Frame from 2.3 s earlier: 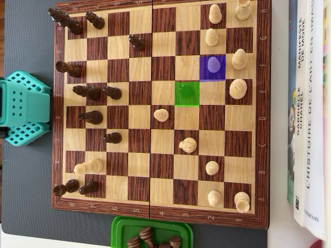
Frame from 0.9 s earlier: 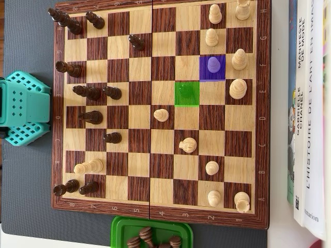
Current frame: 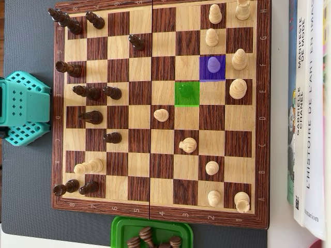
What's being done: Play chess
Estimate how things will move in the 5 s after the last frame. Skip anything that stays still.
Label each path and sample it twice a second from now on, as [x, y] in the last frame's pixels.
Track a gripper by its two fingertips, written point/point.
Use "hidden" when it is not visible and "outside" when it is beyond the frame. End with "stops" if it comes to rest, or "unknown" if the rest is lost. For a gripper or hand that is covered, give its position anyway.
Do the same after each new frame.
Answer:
gripper: outside outside outside outside outside [117, 89]/[117, 103] [133, 92]/[133, 104] [165, 84]/[165, 96] [179, 75]/[180, 93] [181, 77]/[183, 93] [181, 78]/[182, 94]

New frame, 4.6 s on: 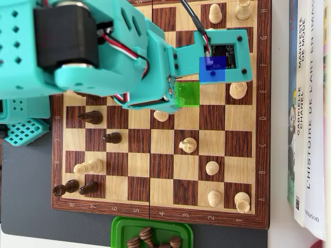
black pawn: [186, 91] [186, 91] [186, 91] [186, 91] [186, 91] [182, 92] [175, 93] [153, 105] [130, 160] [117, 205] [131, 237]
gripper: [181, 77]/[183, 94] [181, 78]/[182, 94] [188, 78]/[189, 94] [188, 82]/[189, 98] [189, 83]/[189, 95] [188, 83]/[189, 87] [189, 82]/[189, 86] [165, 93]/[165, 97] [129, 148]/[128, 152] [108, 206]/[106, 210] [141, 235]/[140, 238]

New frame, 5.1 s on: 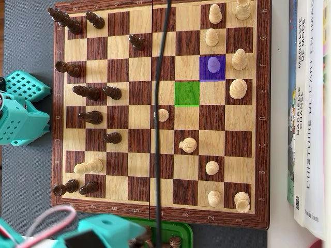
black pawn: [137, 242] [155, 241] [161, 239] [163, 239] stops
gripper: [147, 240]/[146, 244] [153, 246]/outside [155, 236]/outside [145, 190]/[142, 209] [143, 118]/[144, 135] [160, 76]/[164, 91] [189, 63]/[191, 78] [205, 57]/[205, 72] [214, 51]/[214, 66] [222, 53]/[222, 67] [220, 56]/[220, 69]

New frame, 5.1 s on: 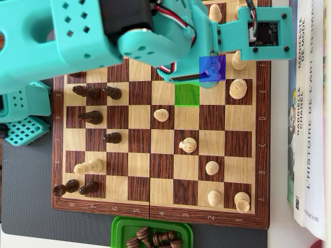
white pawn: [214, 65] [214, 64] [212, 62] [201, 70] [180, 92] [186, 95] [187, 95] stops
gripper: [220, 56]/[220, 70] [220, 56]/[220, 68] [220, 56]/[220, 61] [213, 59]/[213, 64] [189, 81]/[188, 85] [192, 84]/[192, 89] [191, 87]/[191, 92] [191, 88]/[191, 93] [191, 89]/[190, 98] [191, 88]/[190, 98] [193, 86]/[192, 100]

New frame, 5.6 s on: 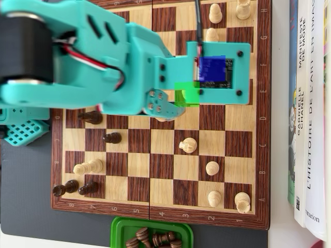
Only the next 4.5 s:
gripper: [186, 82]/[185, 97] [173, 89]/[171, 106] [166, 120]/[164, 140] [141, 93]/[138, 119] outside outside outside outside outside outside

